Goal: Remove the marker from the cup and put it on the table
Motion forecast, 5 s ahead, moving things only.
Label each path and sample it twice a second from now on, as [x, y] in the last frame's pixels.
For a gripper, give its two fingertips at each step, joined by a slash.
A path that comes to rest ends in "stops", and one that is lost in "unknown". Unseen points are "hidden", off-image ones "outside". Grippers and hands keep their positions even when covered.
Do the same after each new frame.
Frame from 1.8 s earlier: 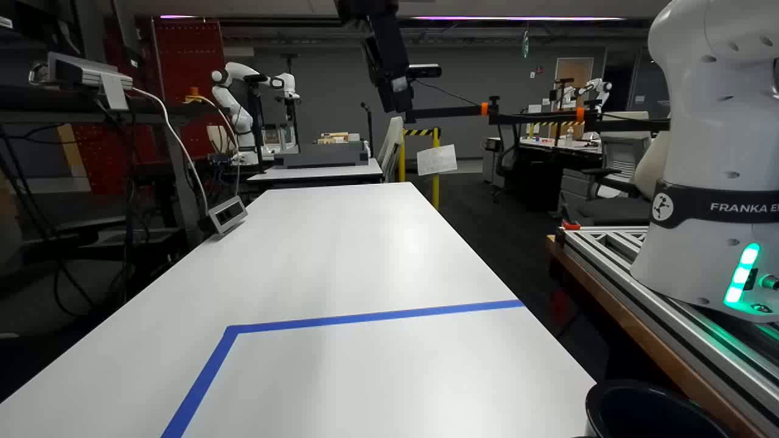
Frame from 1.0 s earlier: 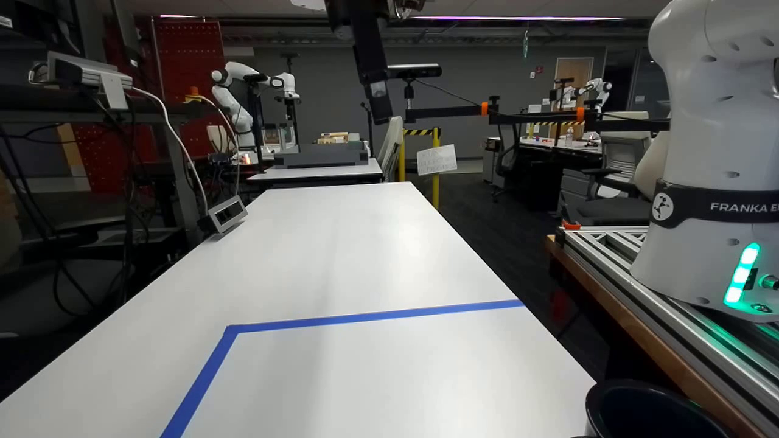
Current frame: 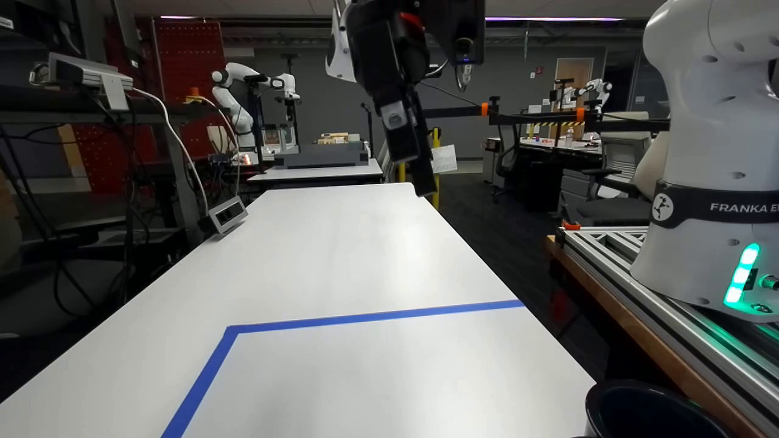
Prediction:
gripper: [427, 195]/[411, 165] [452, 218]/[439, 194] [480, 254]/[468, 241] [509, 296]/[499, 299] [541, 327]/[538, 346] [577, 335]/[585, 363] [627, 335]/[649, 368] [614, 332]/[632, 363] [644, 342]/[668, 380] [678, 362]/[706, 411] [690, 375]/[715, 434]

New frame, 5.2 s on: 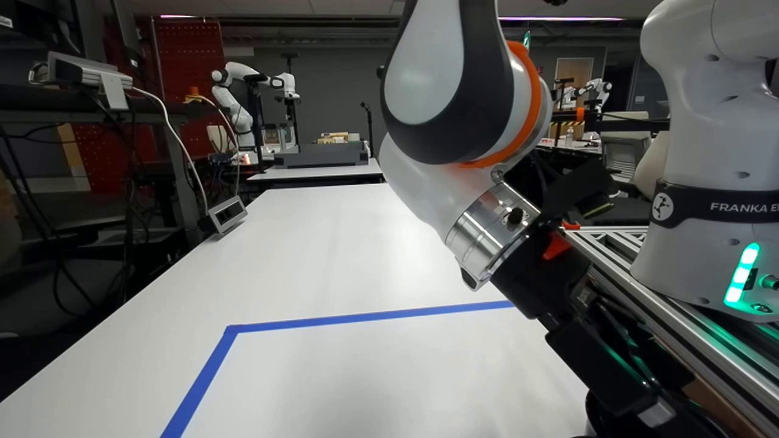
dark blue cup: [652, 421] [652, 421] [652, 421] [655, 422] [665, 426] [674, 432] [676, 435] hidden hidden hidden hidden
gripper: [683, 383]/outside [693, 401]/outside [690, 413]/outside [680, 423]/outside outside outside outside outside outside outside outside

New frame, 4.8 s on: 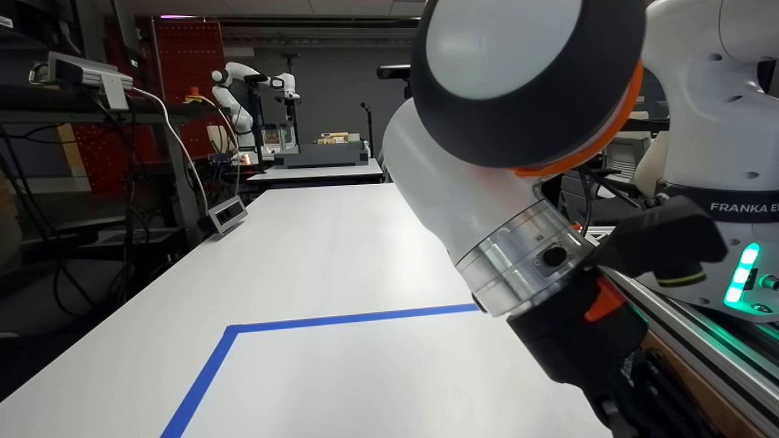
red-brown dry-erase marker: hidden hidden hidden hidden [676, 432] [550, 424] [525, 421] [500, 417] [484, 415] hidden hidden
gripper: outside outside outside outside [680, 436]/outside [583, 421]/[578, 436] [551, 416]/[545, 430] [525, 406]/[520, 420] [498, 432]/outside outside outside

